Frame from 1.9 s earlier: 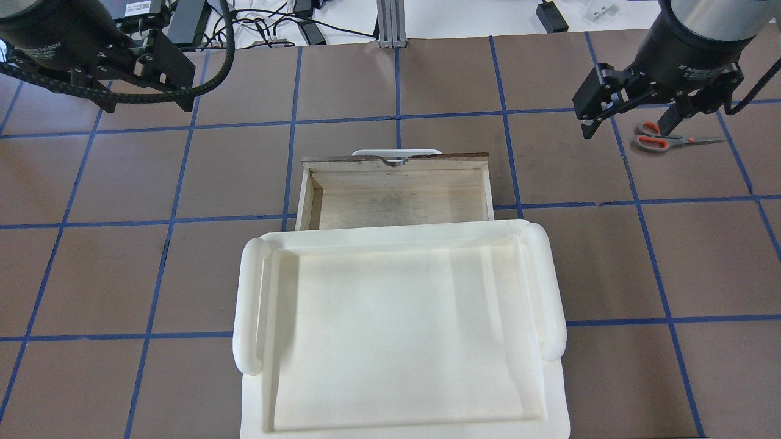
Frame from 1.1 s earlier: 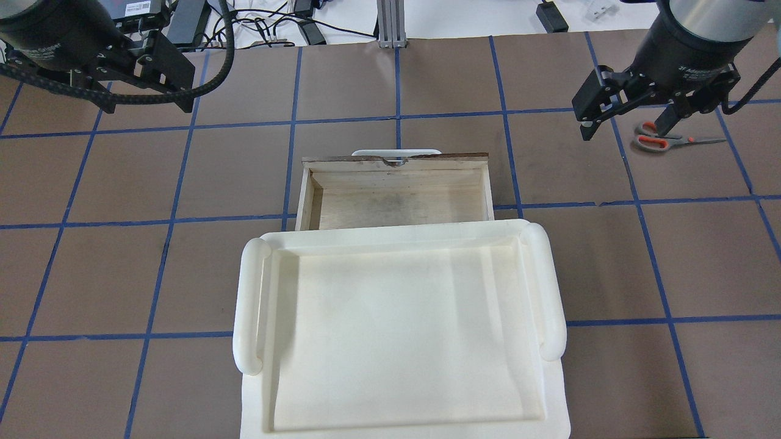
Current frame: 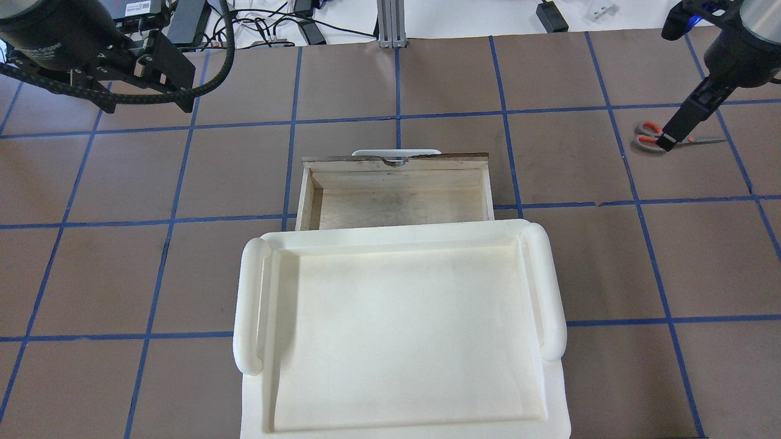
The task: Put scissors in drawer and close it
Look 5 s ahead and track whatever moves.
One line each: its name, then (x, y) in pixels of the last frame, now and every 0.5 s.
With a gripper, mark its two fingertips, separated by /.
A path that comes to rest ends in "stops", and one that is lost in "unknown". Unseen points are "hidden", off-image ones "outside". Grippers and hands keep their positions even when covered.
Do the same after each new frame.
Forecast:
right gripper: (664, 149)/(686, 123) (680, 151)/(698, 123) (693, 149)/(705, 118) (710, 160)/(708, 122) (710, 160)/(703, 121) (701, 157)/(693, 119) (691, 155)/(683, 119) (682, 154)/(675, 118) (682, 154)/(676, 120) (682, 153)/(677, 122) (684, 149)/(680, 128)

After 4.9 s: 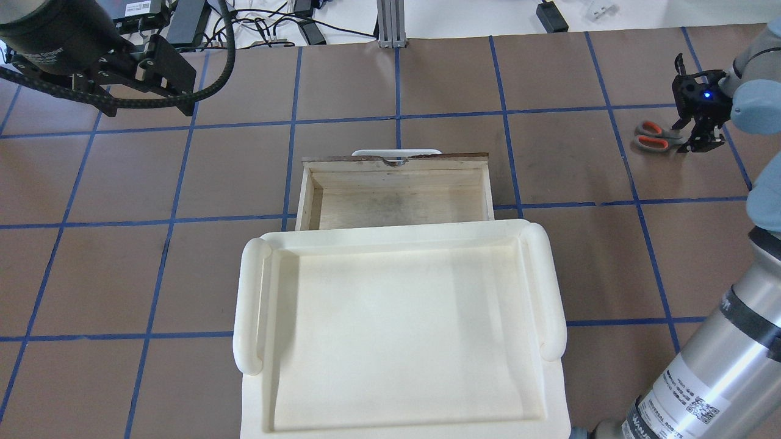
orange and gray scissors: (671, 139) (679, 132) (682, 119) (613, 118) (543, 116) (481, 127) (435, 163) (410, 183) (391, 195) (381, 206) (382, 213)
left gripper: (111, 116)/(189, 115) (110, 116)/(188, 115) (110, 116)/(188, 115) (109, 115)/(187, 113) (109, 114)/(187, 112) (111, 117)/(189, 115) (119, 126)/(194, 126) (122, 130)/(196, 130) (123, 132)/(196, 132) (122, 131)/(196, 131) (144, 123)/(217, 122)
right gripper: (683, 150)/(679, 128) (690, 142)/(687, 126) (693, 128)/(690, 116) (626, 126)/(623, 114) (559, 123)/(556, 112) (498, 135)/(495, 124) (448, 174)/(446, 162) (420, 193)/(418, 181) (399, 205)/(398, 192) (386, 215)/(385, 198) (403, 204)/(410, 185)

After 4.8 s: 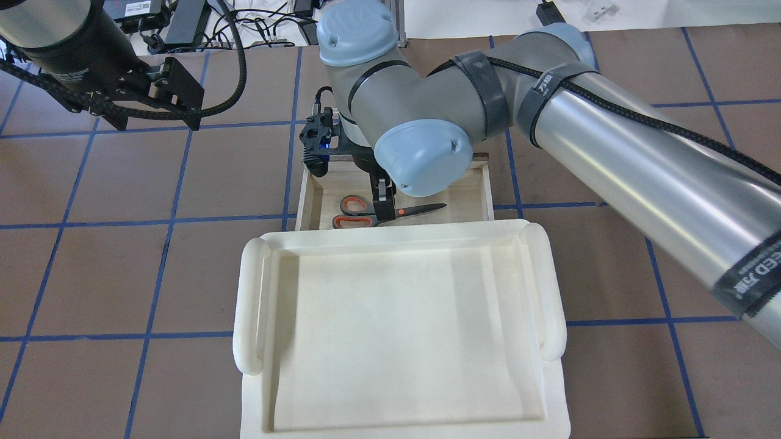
left gripper: (121, 129)/(195, 129) (178, 114)/(249, 113) (236, 99)/(302, 96) (293, 84)/(356, 80) (331, 89)/(387, 86) (347, 111)/(398, 110) (356, 133)/(405, 133) (362, 145)/(410, 143) (364, 150)/(417, 148) (366, 154)/(424, 152) (367, 167)/(428, 164)
right gripper: (386, 221)/(383, 200) (429, 180)/(449, 162) (472, 140)/(514, 125) (516, 99)/(580, 87) (548, 88)/(616, 79) (565, 87)/(636, 80) (576, 105)/(649, 99) (579, 114)/(654, 109) (577, 114)/(652, 111) stops

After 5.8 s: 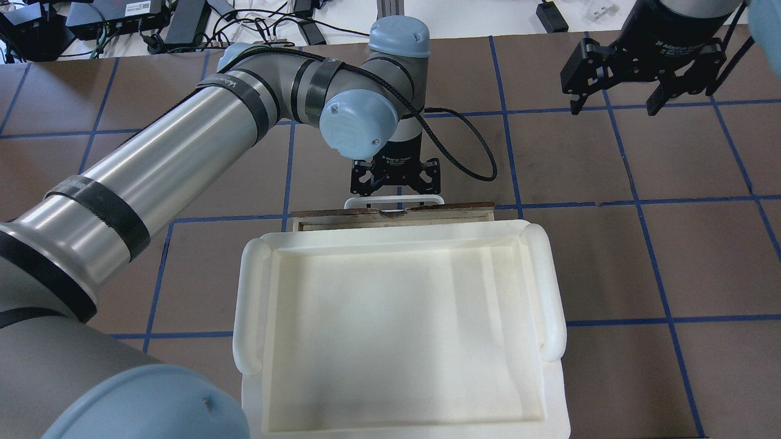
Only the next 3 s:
wooden drawer with white handle: (394, 250) (394, 274) hidden hidden hidden hidden hidden
left gripper: (364, 201)/(428, 199) (357, 224)/(420, 223) (352, 230)/(417, 228) (333, 180)/(397, 178) (294, 134)/(365, 132) (198, 88)/(279, 87) (155, 87)/(234, 85)

